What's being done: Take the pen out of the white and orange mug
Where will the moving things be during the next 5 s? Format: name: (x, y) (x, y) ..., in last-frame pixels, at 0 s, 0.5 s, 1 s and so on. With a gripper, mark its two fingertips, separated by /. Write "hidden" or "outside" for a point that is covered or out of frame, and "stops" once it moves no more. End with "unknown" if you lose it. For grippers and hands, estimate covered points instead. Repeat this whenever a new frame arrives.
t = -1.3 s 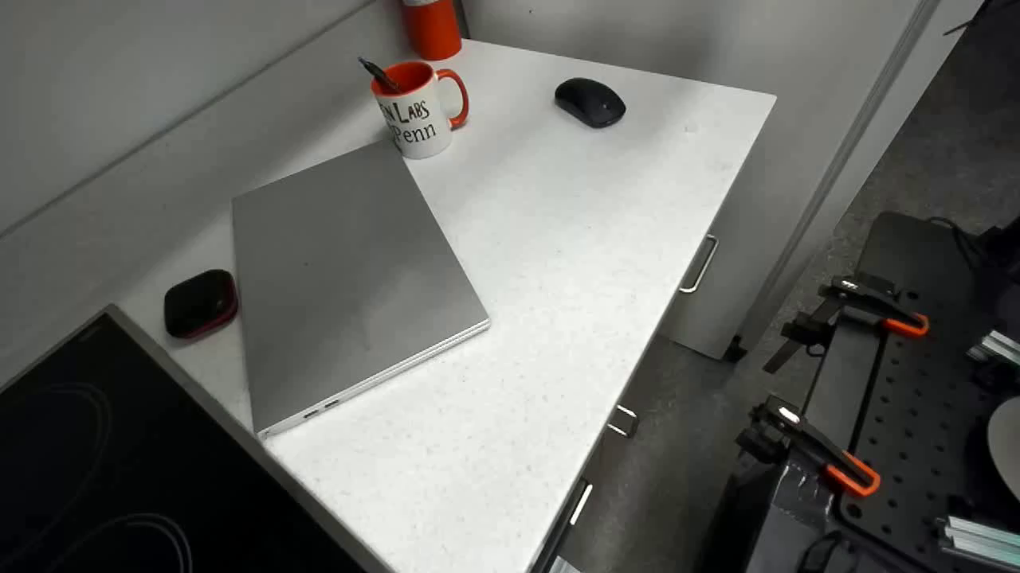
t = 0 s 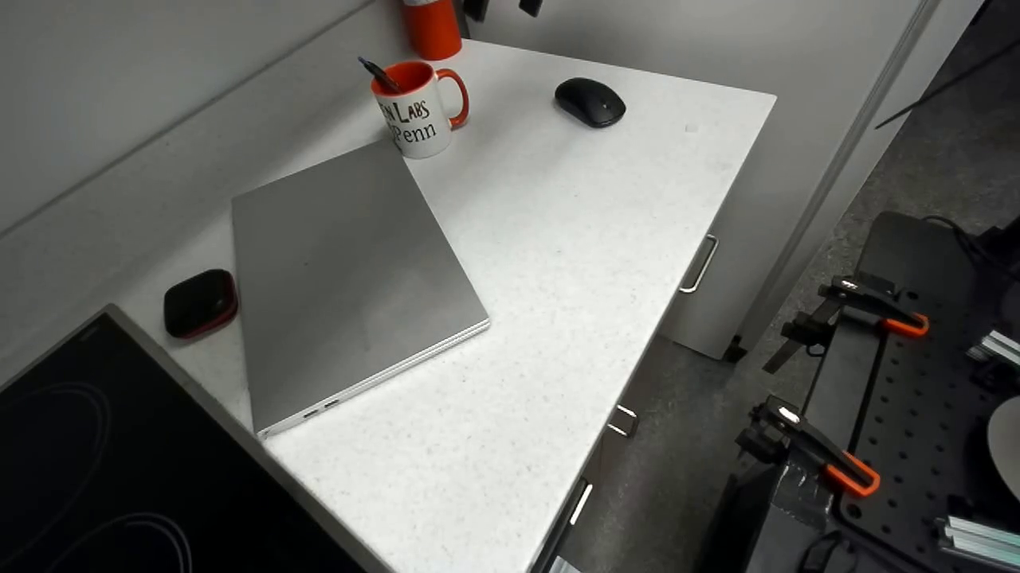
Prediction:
black pen: (402, 94) (402, 94) (402, 94) (402, 94) (402, 94) (402, 94) (402, 95) (403, 96) (397, 87) (445, 86) (513, 87)
gripper: (528, 14)/(477, 20) (505, 8)/(455, 24) (456, 26)/(410, 52) (449, 23)/(403, 50) (416, 33)/(369, 60) (394, 52)/(349, 81) (374, 54)/(342, 74) (367, 58)/(361, 62) (368, 50)/(365, 51) outside (445, 13)/(443, 15)

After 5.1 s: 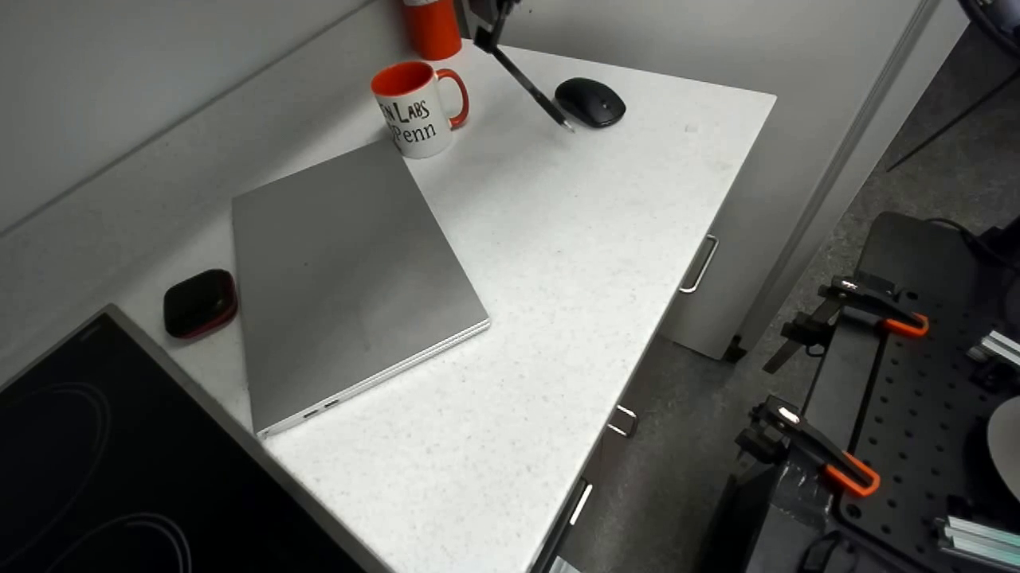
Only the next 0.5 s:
black pen: (531, 88) (561, 150)
gripper: (488, 48)/(486, 49) (526, 114)/(521, 120)

